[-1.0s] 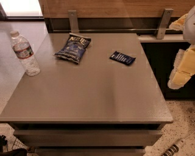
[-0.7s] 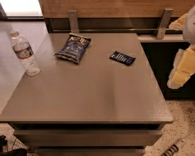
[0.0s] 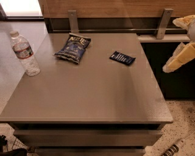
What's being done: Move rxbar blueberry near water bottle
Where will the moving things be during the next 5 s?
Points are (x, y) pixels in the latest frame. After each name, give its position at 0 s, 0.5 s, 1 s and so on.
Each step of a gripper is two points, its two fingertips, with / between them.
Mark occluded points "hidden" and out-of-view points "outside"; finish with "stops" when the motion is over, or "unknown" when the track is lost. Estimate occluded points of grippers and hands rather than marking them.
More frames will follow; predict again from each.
robot gripper: (165, 70)/(174, 22) (153, 61)/(165, 24) (145, 58)/(159, 28) (142, 59)/(155, 30) (135, 63)/(147, 38) (129, 66)/(141, 43) (122, 68)/(133, 46) (120, 68)/(131, 48) (117, 69)/(129, 49) (117, 63)/(124, 51) (118, 60)/(121, 52)

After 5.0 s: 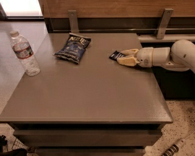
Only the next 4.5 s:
dark blue rxbar blueberry bar: (122, 58) (121, 57) (120, 56) (112, 53) (101, 56) (84, 63) (66, 70) (55, 75) (55, 75) (57, 77)
robot gripper: (118, 60)/(121, 52) (117, 59)/(120, 51) (116, 58)/(119, 50) (107, 56)/(110, 45) (96, 60)/(99, 48) (78, 67)/(81, 55) (60, 74)/(63, 61) (48, 78)/(52, 66) (49, 78)/(52, 66) (48, 80)/(52, 67)

